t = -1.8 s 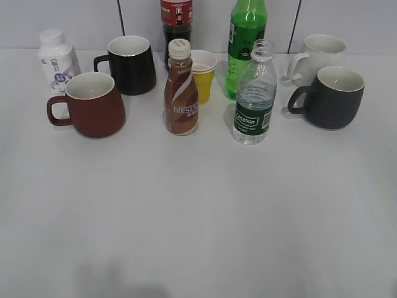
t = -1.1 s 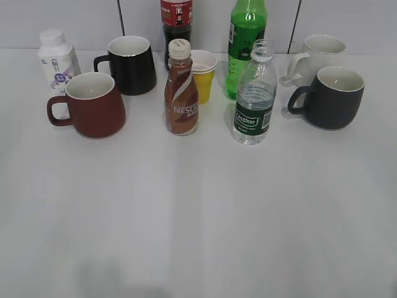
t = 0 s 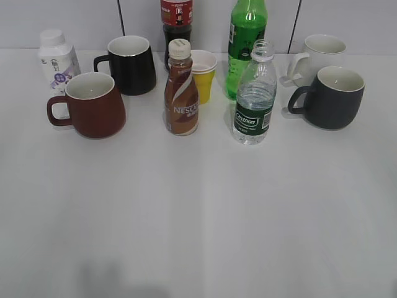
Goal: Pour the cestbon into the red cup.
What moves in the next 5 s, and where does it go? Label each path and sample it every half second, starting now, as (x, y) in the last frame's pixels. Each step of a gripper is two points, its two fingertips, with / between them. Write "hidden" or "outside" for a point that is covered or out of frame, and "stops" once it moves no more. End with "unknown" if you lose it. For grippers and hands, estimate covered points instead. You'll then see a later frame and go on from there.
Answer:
red mug: (91, 105) (91, 105) (91, 105) (91, 105) (91, 105) (91, 105) (91, 105) (91, 104) (90, 101) (89, 95) (87, 90)
robot's left gripper: outside outside outside outside outside/(11, 109) (13, 121)/(38, 124) (38, 108)/(59, 110) (43, 111)/(58, 113) (47, 105)/(62, 107) (60, 101)/(69, 103) (64, 97)/(66, 97)
robot's right gripper: outside outside outside outside (348, 56)/(379, 46) (329, 63)/(357, 54) (329, 61)/(358, 53) (329, 61)/(358, 53) (329, 61)/(358, 53) (329, 61)/(357, 52) (317, 77)/(347, 70)

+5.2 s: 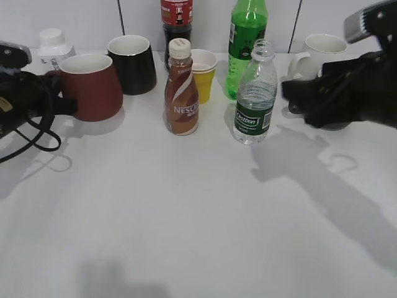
red mug: (87, 87) (74, 77) (62, 72) (65, 80) (103, 102) (138, 122) (172, 142) (182, 153) (187, 150) (189, 151) (194, 155)
clear Cestbon water bottle: (255, 97) (253, 96) (251, 95) (251, 94) (252, 86) (253, 61) (253, 36) (245, 61) (247, 71) (246, 75) (245, 75)
robot's left gripper: (58, 80)/(60, 80) (39, 51)/(42, 52) (24, 60)/(27, 61) (29, 64)/(31, 65) (78, 84)/(81, 85) (134, 111)/(136, 112) (147, 113)/(149, 115) (160, 121)/(162, 123) (165, 116)/(167, 118) (167, 118)/(169, 119) (174, 121)/(175, 123)
robot's right gripper: (287, 89)/(322, 75) (253, 118)/(285, 106) (235, 113)/(264, 102) (227, 104)/(251, 94) (232, 104)/(252, 96) (240, 90)/(260, 69) (235, 64)/(252, 36) (231, 78)/(242, 47) (235, 80)/(240, 48) stops

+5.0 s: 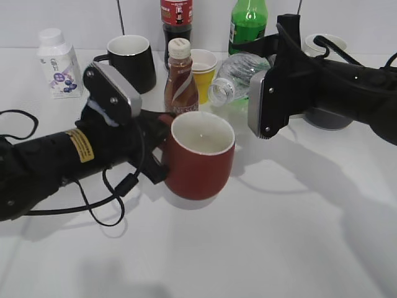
red mug: (194, 155) (196, 154) (197, 154) (198, 158) (198, 160) (198, 160) (198, 161) (188, 152) (166, 135) (145, 117) (105, 98)
clear Cestbon water bottle: (245, 75) (244, 77) (242, 77) (241, 74) (241, 71) (240, 70) (240, 67) (244, 59) (251, 48) (259, 36) (268, 26)
robot's left gripper: (174, 121)/(175, 123) (176, 116)/(177, 118) (177, 117)/(179, 119) (180, 121)/(182, 123) (180, 121)/(182, 123) (180, 122)/(182, 124) (180, 123)/(182, 125) (177, 120)/(179, 122) (171, 103)/(173, 104) (127, 90)/(130, 91) (67, 81)/(70, 81)
robot's right gripper: (236, 78)/(237, 47) (235, 80)/(234, 50) (235, 79)/(232, 49) (233, 75)/(230, 45) (233, 72)/(229, 43) (233, 70)/(228, 41) (231, 65)/(227, 37) (233, 71)/(233, 39) (228, 75)/(242, 44) (233, 49)/(257, 31) (244, 23)/(270, 12)

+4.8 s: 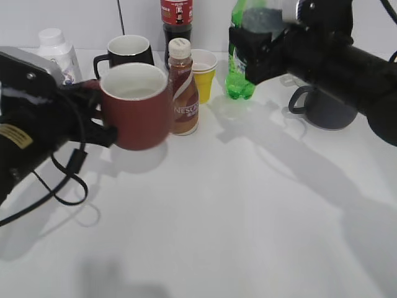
red mug: (131, 106) (83, 91) (102, 95) (111, 98) stops
clear Cestbon water bottle: (263, 29) (273, 27) (274, 41) (274, 49) (274, 54) (269, 65) (261, 79) (256, 82) stops
robot's left gripper: (95, 86)/(98, 87) (41, 84)/(44, 85) (71, 90)/(73, 90) (79, 90)/(82, 90) (69, 88)/(84, 91) (55, 99)/(74, 103) (38, 84)/(59, 87) (29, 69)/(52, 71) (26, 83)/(48, 85) (22, 99)/(43, 102) outside
robot's right gripper: (236, 32)/(260, 18) (249, 28)/(274, 19) (248, 51)/(273, 44) (248, 60)/(272, 52) (248, 63)/(272, 55) (244, 76)/(267, 68) (237, 92)/(258, 84) (231, 93)/(257, 83) (240, 100)/(268, 92) (266, 119)/(296, 112) (279, 152)/(310, 138)

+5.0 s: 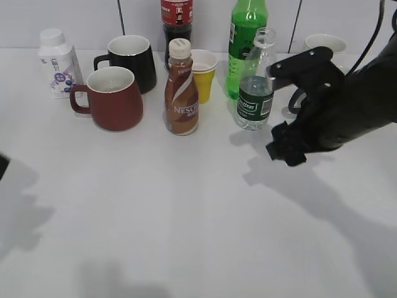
robot's right gripper: (279, 152)/(310, 138) (323, 131)/(355, 111) outside outside stops

